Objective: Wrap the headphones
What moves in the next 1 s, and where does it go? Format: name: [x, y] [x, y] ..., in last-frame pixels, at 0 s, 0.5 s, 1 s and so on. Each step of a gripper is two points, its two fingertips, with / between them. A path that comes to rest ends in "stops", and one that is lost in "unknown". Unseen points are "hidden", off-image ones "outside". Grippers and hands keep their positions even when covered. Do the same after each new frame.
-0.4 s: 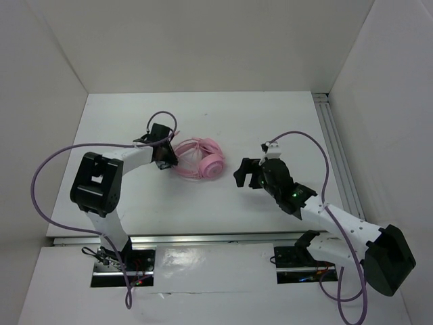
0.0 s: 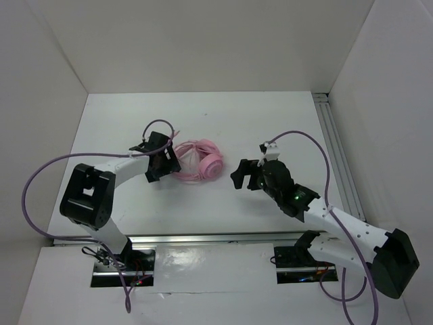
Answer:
robot's left gripper: [159, 179]/[177, 172] [154, 191]/[174, 182] [147, 191]/[167, 180]

